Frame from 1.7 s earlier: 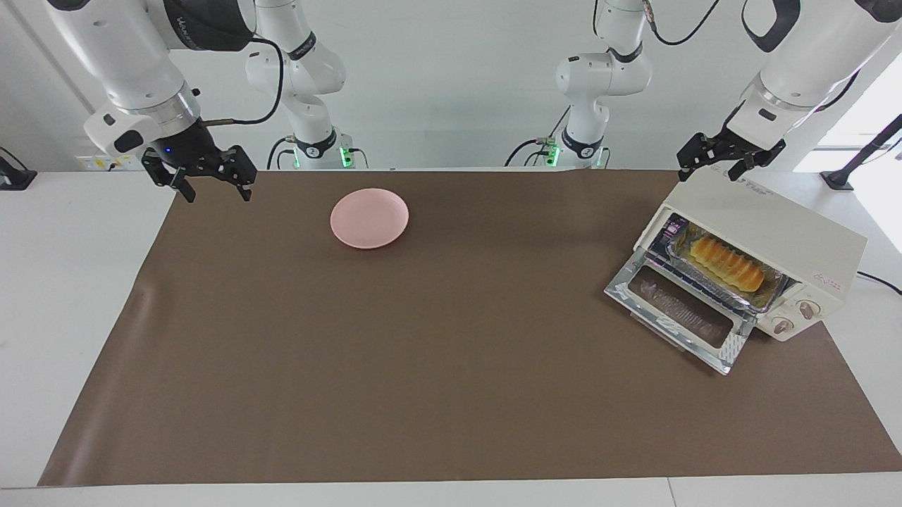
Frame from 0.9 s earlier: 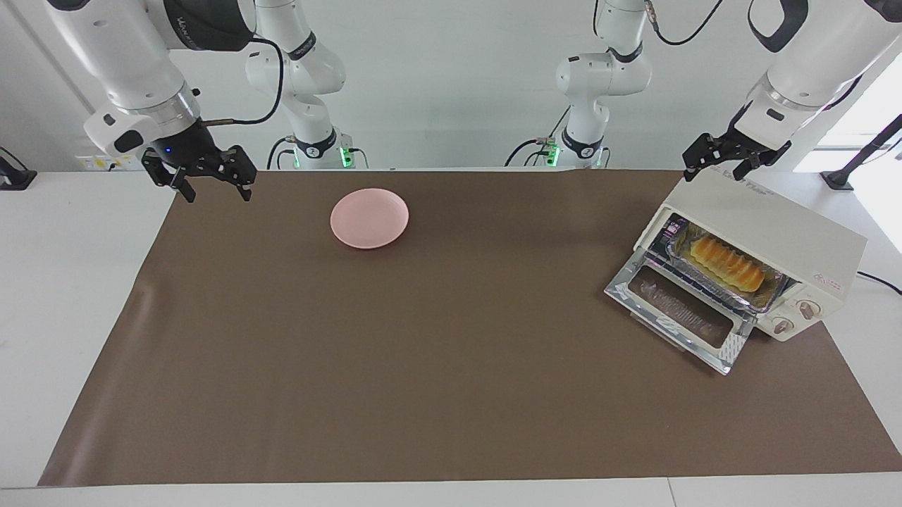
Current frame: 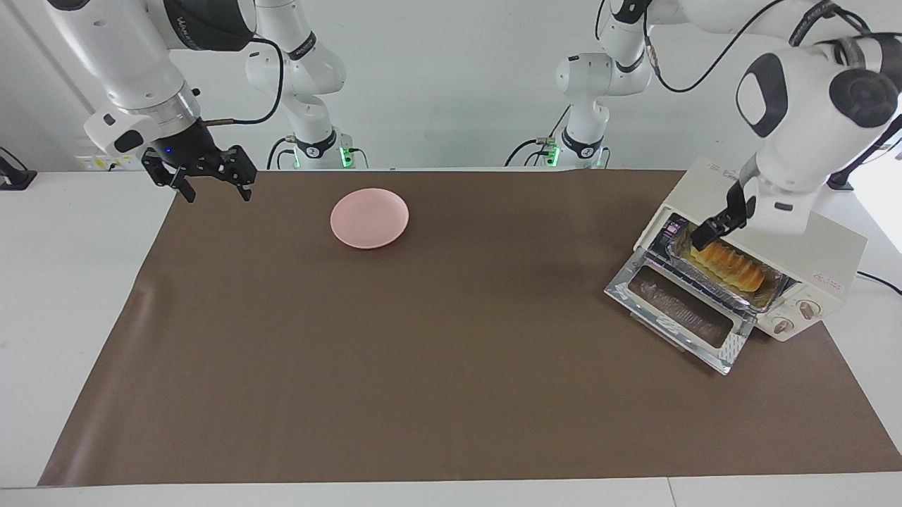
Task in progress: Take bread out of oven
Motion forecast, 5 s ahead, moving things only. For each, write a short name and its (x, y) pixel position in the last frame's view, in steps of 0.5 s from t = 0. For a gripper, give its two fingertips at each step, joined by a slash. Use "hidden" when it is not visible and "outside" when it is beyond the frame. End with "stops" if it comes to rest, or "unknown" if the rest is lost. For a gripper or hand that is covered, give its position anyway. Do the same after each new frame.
foil tray: (724, 268) (724, 268) (724, 268) (724, 268) (724, 268) (724, 268) (713, 280) (643, 289) (545, 274) (498, 282) (484, 287)
golden ridged bread loaf: (727, 262) (727, 262) (727, 262) (727, 262) (727, 262) (725, 265) (715, 279) (646, 291) (547, 278) (500, 286) (489, 292)
robot's left gripper: (701, 247)/(739, 226) (697, 306)/(731, 278) (683, 312)/(714, 285) (690, 311)/(721, 283) (690, 306)/(720, 278) (683, 303)/(711, 279) (696, 295)/(697, 293) (608, 304)/(608, 304) (476, 265)/(477, 265) (455, 286)/(456, 286) (447, 283)/(472, 280)

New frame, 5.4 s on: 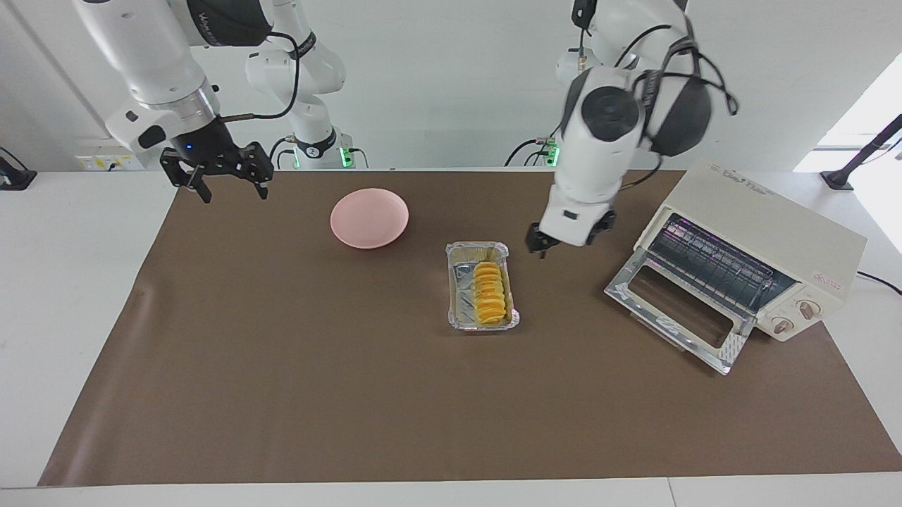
foil tray: (482, 286) (482, 286) (482, 286) (482, 286) (488, 286) (488, 290) (427, 296) (350, 302) (361, 296) stops
golden ridged bread loaf: (489, 292) (489, 292) (489, 292) (489, 292) (495, 292) (493, 298) (435, 304) (361, 308) (372, 303) stops
robot's left gripper: (542, 256)/(585, 243) (707, 203)/(749, 190) (680, 167)/(722, 158) (680, 177)/(723, 170) (677, 185)/(720, 179) (677, 185)/(720, 179) (681, 179)/(724, 173) stops
robot's right gripper: (208, 198)/(260, 195) (347, 249)/(394, 242) (425, 294)/(467, 289) (437, 296)/(474, 295) (458, 282)/(468, 282) (454, 285)/(455, 285) (360, 308)/(360, 308) (323, 298)/(324, 297) (333, 293)/(344, 291) (344, 299)/(382, 294) (348, 305)/(385, 301)

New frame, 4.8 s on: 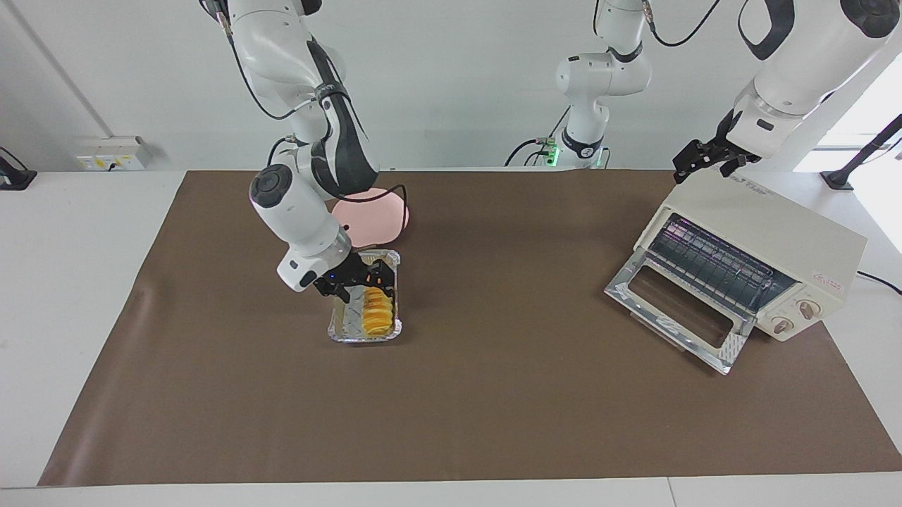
golden ridged bread loaf: (378, 303) (378, 303) (378, 303) (378, 303) (375, 299) (369, 240) (372, 210) (366, 216) stops
robot's right gripper: (350, 304)/(387, 300) (349, 307)/(383, 304) (352, 307)/(383, 305) (364, 307)/(382, 305) (370, 305)/(375, 304) (364, 247)/(367, 247) (369, 213)/(373, 213) (363, 220)/(367, 220) (353, 216)/(378, 214) (301, 184)/(345, 181) (237, 184)/(289, 182)

